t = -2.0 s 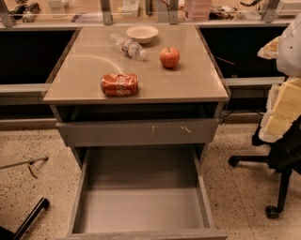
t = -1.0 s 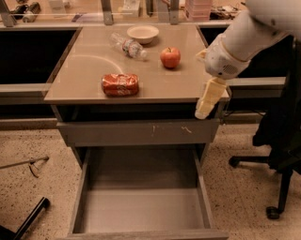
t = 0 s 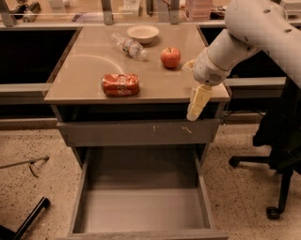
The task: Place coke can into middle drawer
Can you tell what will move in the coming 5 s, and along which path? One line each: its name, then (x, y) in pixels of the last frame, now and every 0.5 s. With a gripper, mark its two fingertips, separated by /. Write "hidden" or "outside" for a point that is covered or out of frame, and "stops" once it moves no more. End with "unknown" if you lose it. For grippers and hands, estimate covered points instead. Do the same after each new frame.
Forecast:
robot gripper: (191, 118)/(183, 68) (174, 103)/(165, 56) (168, 98)/(157, 51) (165, 96)/(152, 47) (158, 92)/(140, 37) (144, 92)/(122, 37) (132, 90)/(108, 38) (128, 91)/(106, 42) (128, 91)/(108, 44) (127, 95)/(113, 52) (125, 99)/(115, 60)

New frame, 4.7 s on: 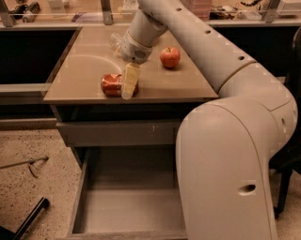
red coke can: (120, 85) (120, 85) (120, 85) (120, 85) (120, 87) (121, 92) (124, 107) (126, 111) (125, 122) (124, 136) (122, 150)
robot gripper: (126, 97)/(115, 55) (125, 101)/(116, 62) (123, 101)/(116, 67) (120, 98)/(116, 74) (119, 94)/(117, 79) (120, 100)/(117, 84) (124, 115)/(119, 95) (125, 120)/(120, 99) (124, 131)/(120, 109) (122, 146)/(119, 124) (120, 161)/(119, 138)

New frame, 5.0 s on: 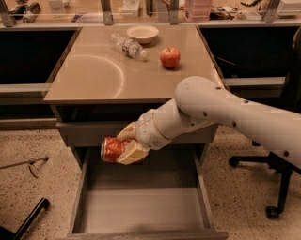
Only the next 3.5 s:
red coke can: (122, 150) (125, 169) (126, 181) (126, 189) (125, 197) (123, 203) (121, 206) (121, 206)
robot gripper: (120, 161)/(119, 138) (124, 180)/(122, 158) (125, 191)/(123, 170) (125, 199)/(124, 179) (123, 206)/(124, 187) (121, 212)/(123, 193) (119, 214)/(121, 195) (119, 214)/(121, 195)

